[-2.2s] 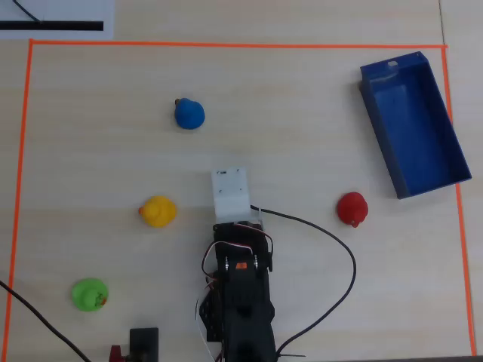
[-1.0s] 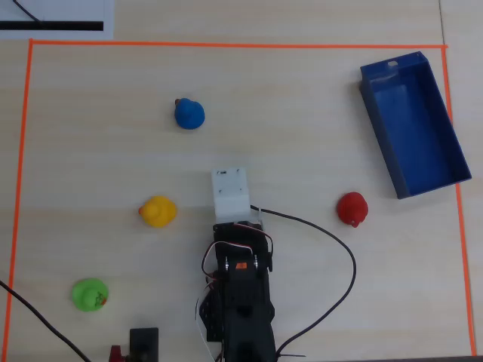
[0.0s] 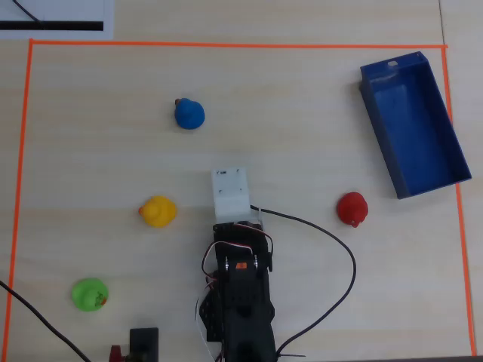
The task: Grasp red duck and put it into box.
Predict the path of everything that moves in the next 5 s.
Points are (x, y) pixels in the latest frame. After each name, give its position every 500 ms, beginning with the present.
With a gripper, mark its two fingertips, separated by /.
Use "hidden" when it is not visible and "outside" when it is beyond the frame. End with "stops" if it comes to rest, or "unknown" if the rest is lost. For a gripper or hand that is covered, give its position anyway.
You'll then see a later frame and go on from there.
gripper: (237, 224)/(237, 224) (237, 224)/(237, 224) (236, 224)/(236, 224) (247, 193)/(246, 193) (329, 128)/(319, 121) (409, 169)/(397, 148) (386, 201)/(372, 181) (367, 223)/(353, 203) (365, 224)/(351, 204) (363, 223)/(351, 206) (364, 223)/(360, 217)

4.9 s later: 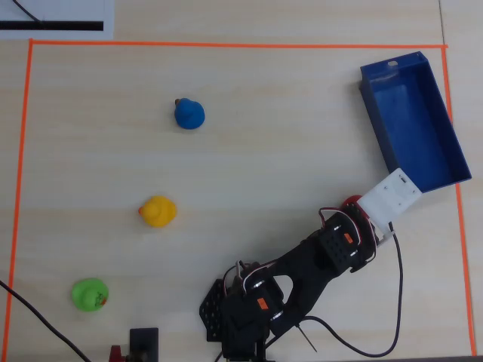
red duck: (355, 210) (365, 210) (384, 183) (403, 157) (423, 130) (416, 132) hidden (415, 132) stops
gripper: (364, 223)/(358, 215) (369, 220)/(366, 215) (397, 167)/(395, 162) (430, 138)/(428, 133) (428, 138)/(426, 134) (424, 145)/(417, 127) (429, 128)/(423, 106) (300, 156)/(300, 156) (238, 221)/(238, 221) stops

